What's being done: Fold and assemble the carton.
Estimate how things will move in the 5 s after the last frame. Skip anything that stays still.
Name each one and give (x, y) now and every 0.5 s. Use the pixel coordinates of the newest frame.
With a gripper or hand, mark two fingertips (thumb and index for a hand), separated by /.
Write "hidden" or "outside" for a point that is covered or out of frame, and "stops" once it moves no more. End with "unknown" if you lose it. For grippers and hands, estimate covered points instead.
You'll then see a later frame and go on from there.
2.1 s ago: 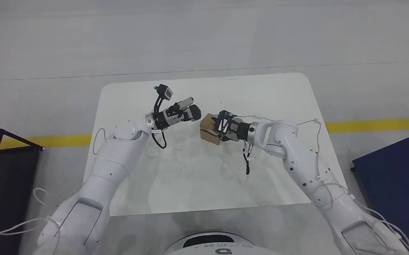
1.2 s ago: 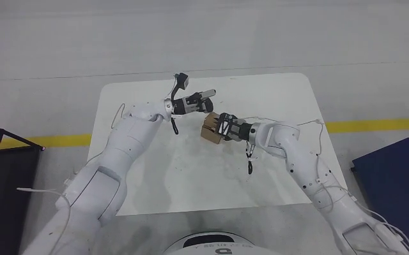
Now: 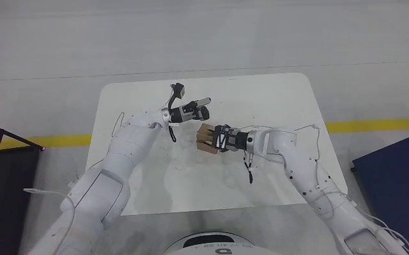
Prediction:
hand on the left: (210, 99)/(203, 115) (212, 103)/(203, 118) (212, 105)/(203, 120) (212, 106)/(204, 120) (212, 106)/(204, 121) (213, 106)/(204, 121) (213, 106)/(204, 121) (213, 106)/(204, 121) (213, 106)/(204, 121) (212, 105)/(204, 120) (194, 98)/(199, 115)
hand on the right: (214, 128)/(207, 129) (216, 130)/(207, 130) (216, 132)/(207, 134) (216, 133)/(208, 135) (216, 134)/(208, 135) (216, 134)/(208, 135) (215, 135)/(208, 135) (215, 135)/(208, 136) (214, 138)/(207, 138) stops
robot's left gripper: (208, 113)/(210, 99) (209, 116)/(212, 103) (209, 118)/(212, 105) (209, 119)/(212, 106) (210, 119)/(212, 106) (210, 119)/(212, 106) (210, 119)/(212, 106) (210, 119)/(213, 106) (211, 119)/(213, 106) (210, 118)/(212, 104) (206, 107)/(194, 90)
robot's right gripper: (205, 143)/(208, 129) (204, 149)/(208, 128) (205, 148)/(208, 132) (208, 148)/(211, 132) (209, 148)/(211, 130) (209, 147)/(211, 131) (209, 145)/(211, 133) (209, 148)/(211, 133) (208, 151)/(209, 137) stops

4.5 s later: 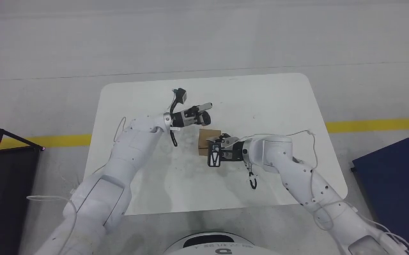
hand on the left: (212, 105)/(204, 120) (194, 98)/(199, 115) (185, 115)/(194, 133) (193, 125)/(196, 141) (199, 124)/(200, 140) (201, 124)/(201, 140) (201, 124)/(201, 140) (202, 125)/(201, 141) (205, 128)/(200, 142) (196, 116)/(197, 131) (179, 120)/(182, 135)
hand on the right: (213, 138)/(206, 140) (213, 138)/(206, 139) (213, 137)/(206, 138) (213, 137)/(206, 137) (213, 137)/(206, 138) (217, 135)/(207, 137) (219, 132)/(212, 132) (219, 132)/(212, 131) (219, 132)/(212, 133) (216, 125)/(217, 130) (229, 126)/(227, 136)
robot's left gripper: (210, 118)/(212, 104) (206, 107)/(194, 90) (202, 139)/(185, 120) (201, 144)/(192, 126) (206, 143)/(199, 124) (206, 143)/(200, 124) (206, 143)/(201, 125) (206, 144)/(202, 126) (206, 145)/(205, 128) (206, 134)/(198, 116) (184, 137)/(174, 122)
robot's right gripper: (208, 154)/(208, 138) (208, 152)/(209, 136) (208, 151)/(209, 135) (208, 150)/(210, 135) (208, 151)/(209, 135) (206, 151)/(207, 135) (210, 148)/(214, 132) (210, 145)/(214, 128) (211, 147)/(214, 129) (210, 143)/(213, 126) (230, 135)/(234, 125)

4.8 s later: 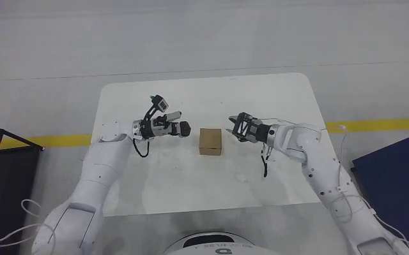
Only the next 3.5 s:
brown cardboard carton: (210, 142) (210, 142) (206, 142) (204, 142) (207, 141) (210, 138) (213, 136) (215, 133)
hand on the left: (181, 113)/(185, 128) (175, 130)/(178, 144) (177, 132)/(178, 147) (181, 133)/(177, 146) (195, 129)/(188, 141) (187, 127)/(183, 139) (172, 125)/(173, 136) (157, 123)/(162, 134)
hand on the right: (229, 118)/(226, 129) (228, 138)/(230, 146) (223, 138)/(225, 145) (221, 137)/(222, 144) (225, 144)/(228, 150) (227, 138)/(231, 146) (229, 129)/(233, 138) (230, 120)/(235, 130)
robot's left gripper: (190, 129)/(180, 113) (183, 144)/(175, 130) (185, 147)/(178, 133) (182, 144)/(179, 131) (193, 143)/(194, 129) (202, 135)/(201, 121) (172, 124)/(164, 114) (166, 132)/(155, 123)
robot's right gripper: (224, 132)/(230, 117) (228, 143)/(228, 141) (220, 142)/(221, 142) (218, 140)/(218, 140) (226, 147)/(226, 146) (214, 164)/(214, 163) (210, 147)/(210, 146) (217, 129)/(217, 128)

